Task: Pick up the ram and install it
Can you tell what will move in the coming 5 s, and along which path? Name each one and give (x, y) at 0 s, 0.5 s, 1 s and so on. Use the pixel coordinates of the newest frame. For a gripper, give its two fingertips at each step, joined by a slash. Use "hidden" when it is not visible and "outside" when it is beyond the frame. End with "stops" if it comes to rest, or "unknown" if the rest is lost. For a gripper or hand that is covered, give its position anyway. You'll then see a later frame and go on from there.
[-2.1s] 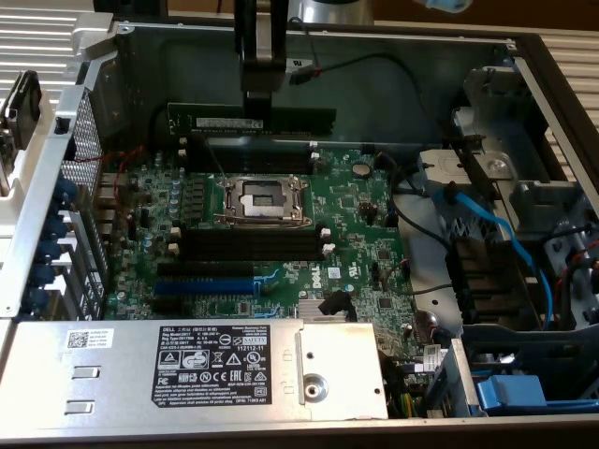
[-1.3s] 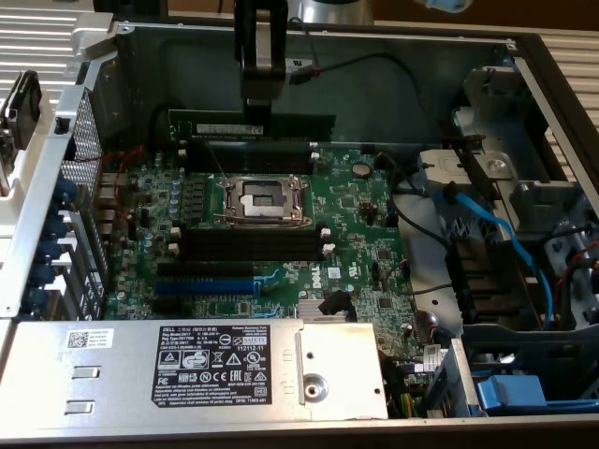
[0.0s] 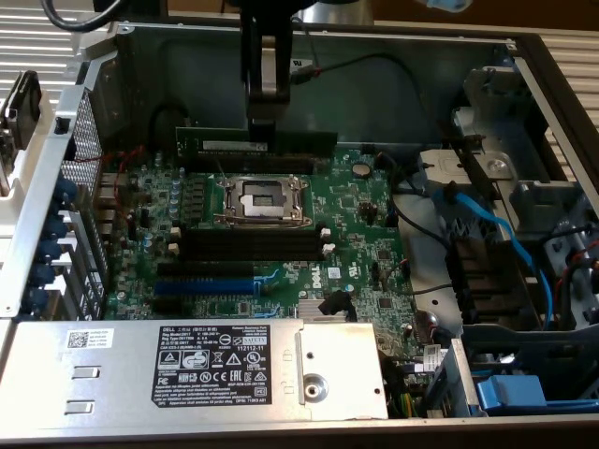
green RAM stick: (256, 143) (258, 148) (259, 152) (259, 156) (259, 162) (260, 166) (260, 171) (260, 176) (259, 181) (259, 186) (258, 193)
black robot gripper: (261, 141)/(261, 138) (264, 146)/(264, 142) (265, 151)/(265, 147) (265, 155)/(265, 152) (265, 161)/(265, 157) (265, 166)/(265, 162) (265, 170)/(265, 167) (265, 175)/(265, 171) (264, 180)/(264, 176) (263, 185)/(263, 182) (263, 192)/(263, 188)

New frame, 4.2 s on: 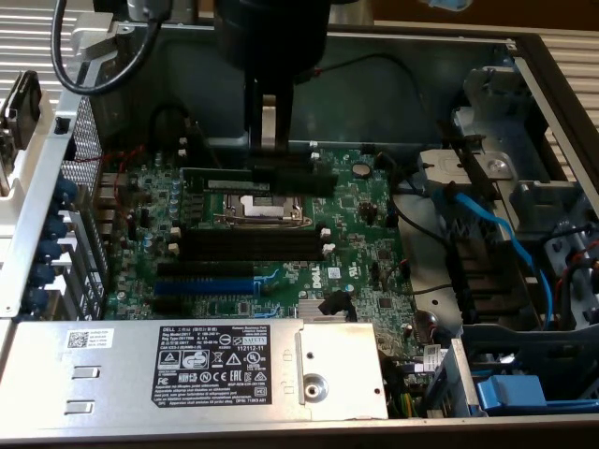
green RAM stick: (259, 182) (259, 189) (258, 195) (258, 202) (256, 208) (256, 210) (255, 213) (255, 215) stops
black robot gripper: (264, 181)/(264, 178) (263, 188)/(263, 184) (262, 194)/(262, 191) (262, 201)/(262, 197) (260, 207)/(260, 203) (259, 210)/(259, 206) (259, 212)/(259, 208) (259, 214)/(259, 211) stops

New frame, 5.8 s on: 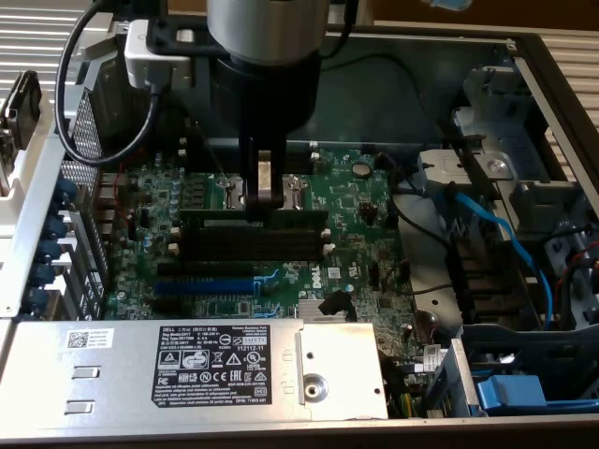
green RAM stick: (255, 221) (254, 225) (254, 228) (254, 231) stops
black robot gripper: (258, 221)/(258, 217) (258, 225)/(258, 221) (258, 228)/(258, 224) (258, 231)/(258, 227) stops

